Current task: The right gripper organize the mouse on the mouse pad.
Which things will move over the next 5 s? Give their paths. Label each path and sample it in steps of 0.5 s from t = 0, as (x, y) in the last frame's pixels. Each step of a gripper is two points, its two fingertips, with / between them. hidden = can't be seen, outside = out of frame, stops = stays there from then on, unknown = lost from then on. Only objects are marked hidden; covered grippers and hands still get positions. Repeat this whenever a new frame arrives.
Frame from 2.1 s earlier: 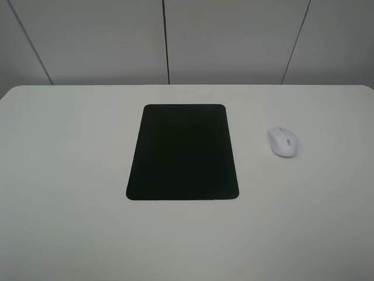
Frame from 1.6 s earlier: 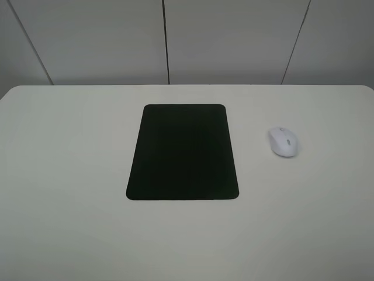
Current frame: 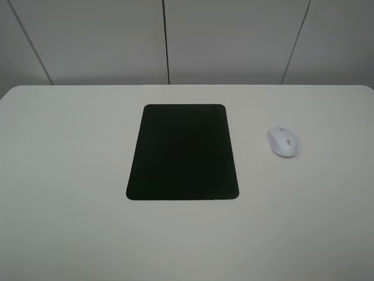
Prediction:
black robot gripper: outside outside outside outside outside (280, 121)/(318, 113) (275, 129)/(311, 124) (269, 137)/(304, 136) (268, 143)/(302, 142) stops

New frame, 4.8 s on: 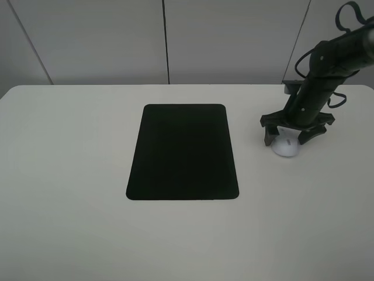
white computer mouse: (283, 142) (283, 142) (283, 142) (284, 142) (285, 142) (284, 138) (273, 125) (235, 116) (196, 118) (180, 128) (182, 134)
black robot gripper: (267, 146)/(301, 145) (267, 146)/(301, 145) (266, 147)/(299, 145) (269, 147)/(298, 144) (271, 147)/(298, 144) (270, 143)/(298, 139) (259, 130)/(287, 127) (220, 119)/(249, 119) (182, 122)/(211, 121) (166, 132)/(194, 131) (169, 138)/(196, 137)

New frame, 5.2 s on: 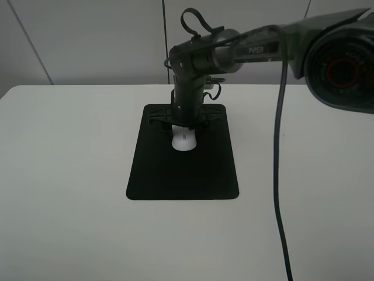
black robot gripper: (171, 140)/(197, 139) (172, 141)/(199, 139) (167, 135)/(201, 133) (176, 119)/(214, 116) (195, 100)/(232, 95) outside outside outside outside outside outside

